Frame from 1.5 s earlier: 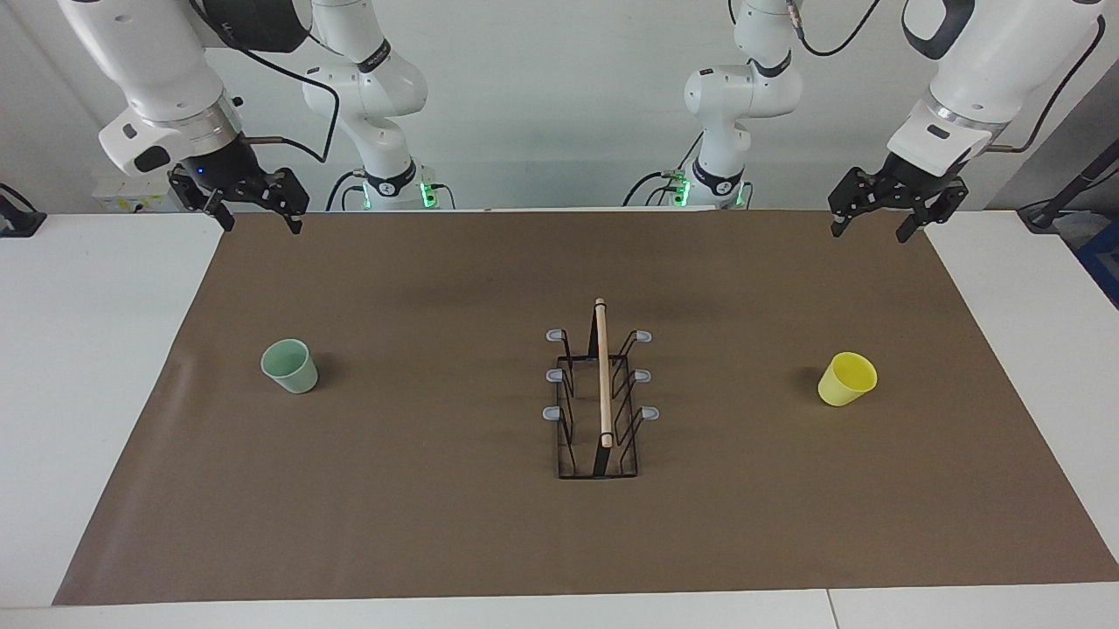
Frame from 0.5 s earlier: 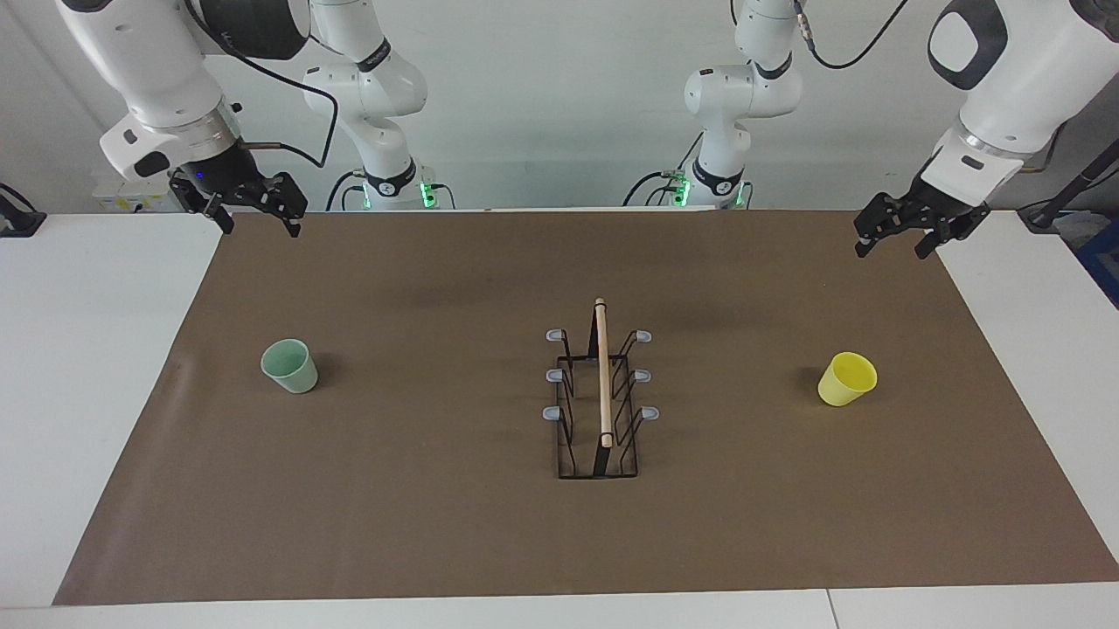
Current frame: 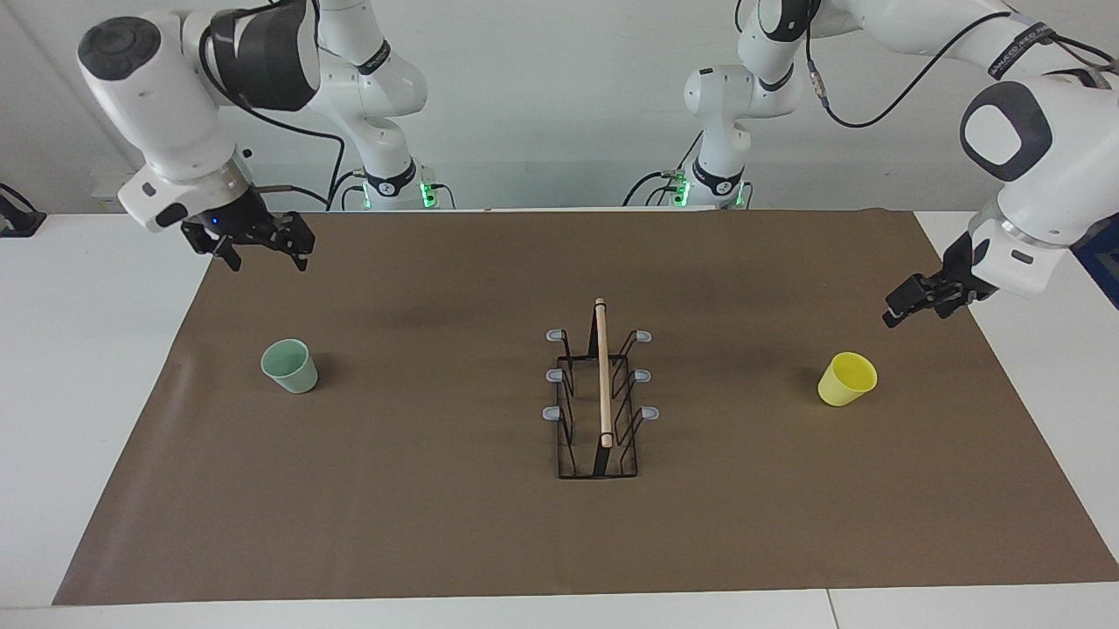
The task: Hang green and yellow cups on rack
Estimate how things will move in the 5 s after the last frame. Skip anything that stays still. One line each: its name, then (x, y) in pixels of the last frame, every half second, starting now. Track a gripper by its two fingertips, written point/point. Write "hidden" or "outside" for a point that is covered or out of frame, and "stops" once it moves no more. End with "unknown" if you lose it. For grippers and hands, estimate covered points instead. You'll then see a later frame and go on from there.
green cup: (290, 365) (290, 365) (290, 365) (290, 365) (290, 365) (286, 365) (282, 367) (293, 366) (340, 361) (398, 347) (440, 315)
robot's left gripper: (892, 322)/(940, 313) (918, 373)/(942, 345) (924, 406)/(930, 367) (921, 405)/(902, 364) (912, 388)/(885, 347) (918, 385)/(888, 346) (910, 395)/(872, 359) (881, 392)/(842, 358) (871, 403)/(830, 371) (855, 414)/(820, 388) (869, 399)/(836, 376)
robot's right gripper: (239, 267)/(301, 267) (270, 366)/(326, 348) (314, 399)/(335, 356) (318, 393)/(324, 350) (302, 391)/(308, 351) (284, 395)/(290, 356) (282, 393)/(286, 364) (288, 393)/(300, 366) (324, 379)/(348, 353) (384, 368)/(413, 341) (431, 338)/(461, 306)

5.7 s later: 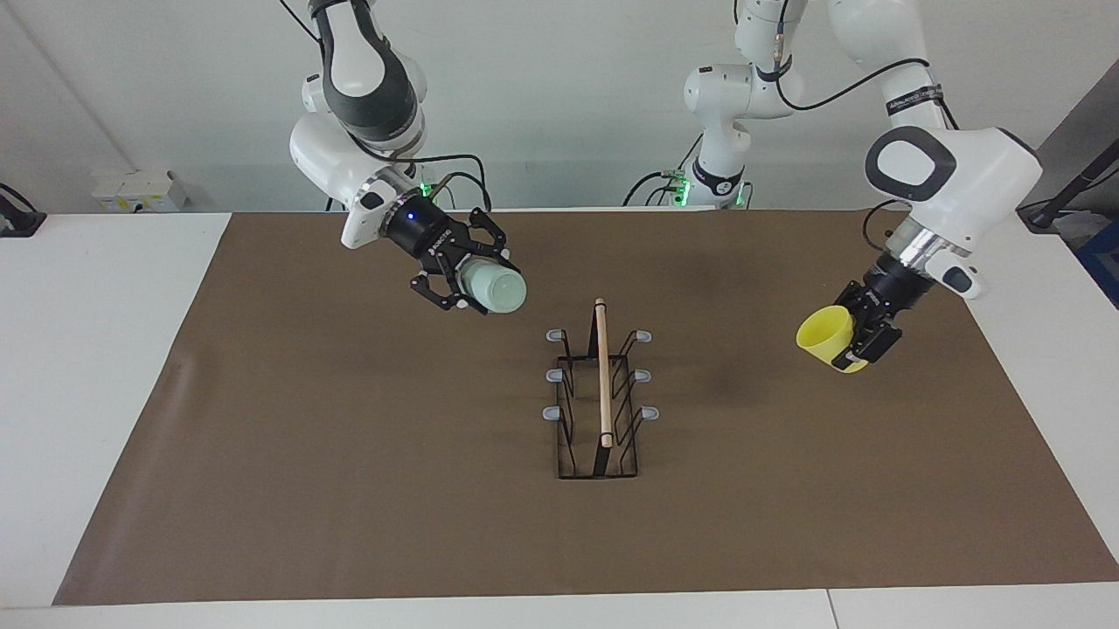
green cup: (491, 285) (513, 285) (531, 289) (549, 293) (566, 298) (562, 309) (558, 319) (556, 332) (555, 338) stops
yellow cup: (834, 339) (764, 342) (723, 337) (683, 332) (645, 328) (637, 340) (638, 350) stops
robot's left gripper: (839, 367)/(827, 345) (758, 370)/(770, 351) (695, 367)/(720, 352) (666, 361)/(693, 347) (638, 348)/(665, 335) (631, 343)/(668, 326) (650, 342)/(695, 323) (713, 342)/(767, 329) (803, 283)/(864, 286) (857, 237)/(921, 246) (851, 228)/(913, 238)
robot's right gripper: (488, 312)/(517, 277) (511, 308)/(539, 274) (536, 314)/(562, 281) (552, 317)/(576, 285) (567, 316)/(587, 284) (562, 323)/(582, 292) (556, 333)/(577, 304) (554, 347)/(575, 318) (541, 355)/(571, 316) (487, 344)/(527, 311) (410, 346)/(448, 319)

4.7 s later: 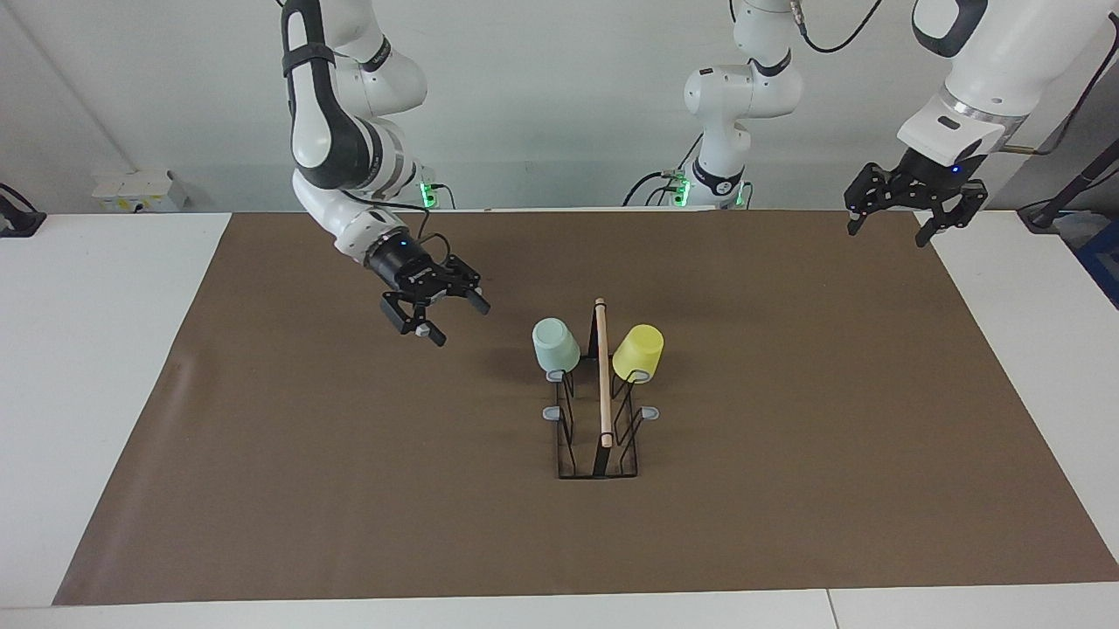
robot's right gripper: (447, 341)/(487, 312) (410, 346)/(448, 319) (410, 346)/(448, 319) (396, 347)/(431, 320) (398, 346)/(432, 319) (400, 344)/(433, 317) (405, 340)/(436, 310) (405, 340)/(436, 310) (404, 339)/(436, 306) (341, 313)/(388, 272) (325, 329)/(364, 291)

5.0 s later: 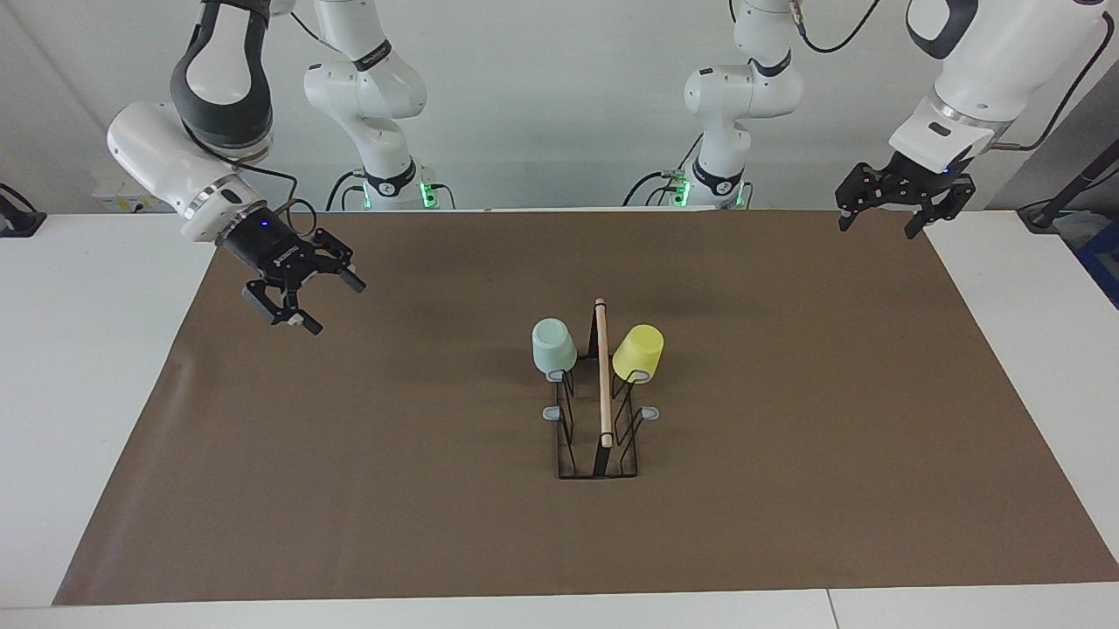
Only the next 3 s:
robot's right gripper: (323, 330)/(362, 291) (262, 342)/(302, 303) (287, 335)/(342, 305) (274, 271)/(341, 264) (229, 214)/(293, 213) (223, 218)/(288, 218) (241, 246)/(303, 246)

